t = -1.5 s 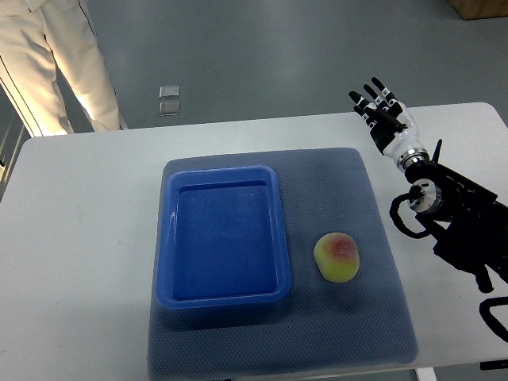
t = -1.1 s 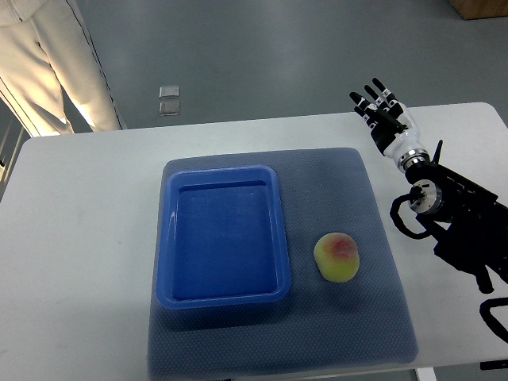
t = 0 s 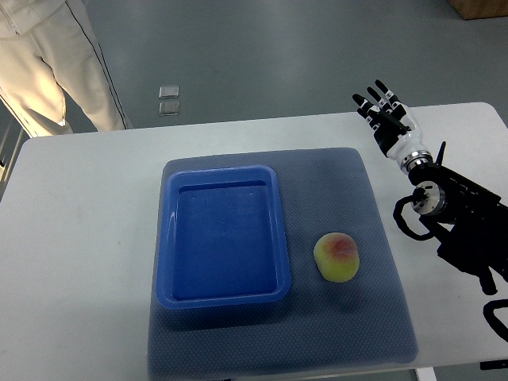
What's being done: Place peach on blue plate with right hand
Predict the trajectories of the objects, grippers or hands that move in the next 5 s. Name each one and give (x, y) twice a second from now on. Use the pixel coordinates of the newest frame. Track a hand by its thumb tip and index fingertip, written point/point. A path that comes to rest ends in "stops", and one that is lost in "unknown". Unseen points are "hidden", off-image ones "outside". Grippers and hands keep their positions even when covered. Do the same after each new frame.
yellow-red peach: (337, 257) (337, 257) (337, 257) (337, 257) (337, 257) (337, 257) (337, 257) (337, 257) (318, 215) (247, 235) (226, 248)
right robot hand: (354, 96)/(377, 81) (342, 96)/(360, 52) (390, 170)/(344, 121) (379, 205)/(313, 177) (373, 242)/(308, 218) (369, 271)/(307, 245) (362, 277)/(308, 253) (354, 278)/(309, 256) (333, 236)/(288, 215) (264, 255)/(219, 237) (244, 267)/(193, 244)

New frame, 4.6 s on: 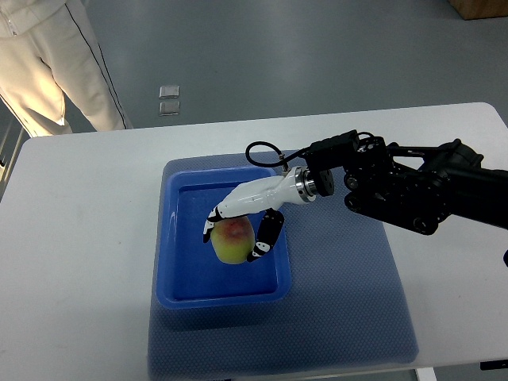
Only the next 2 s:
yellow-red peach: (233, 239) (225, 251) stops
right robot hand: (249, 260)/(205, 241) (243, 268)/(190, 245) (245, 235)/(192, 194) (275, 177)/(251, 132) (329, 117)/(345, 82)

